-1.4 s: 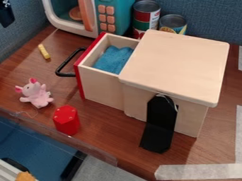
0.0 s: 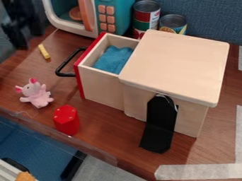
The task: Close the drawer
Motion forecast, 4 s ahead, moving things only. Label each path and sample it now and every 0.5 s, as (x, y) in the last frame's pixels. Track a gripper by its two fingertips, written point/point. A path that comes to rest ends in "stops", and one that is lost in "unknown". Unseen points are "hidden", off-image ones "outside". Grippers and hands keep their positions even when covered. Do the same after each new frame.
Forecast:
wooden drawer with red front: (113, 71) (113, 71) (113, 71) (124, 74) (138, 78) (154, 82) (159, 84) stops
black robot gripper: (22, 48)/(40, 35) (38, 66)/(54, 52) (52, 79)/(68, 65) (59, 81)/(74, 65) (73, 86)/(87, 69) (87, 90)/(101, 74) (89, 90)/(105, 74) (61, 81)/(72, 65) (16, 60)/(29, 42)

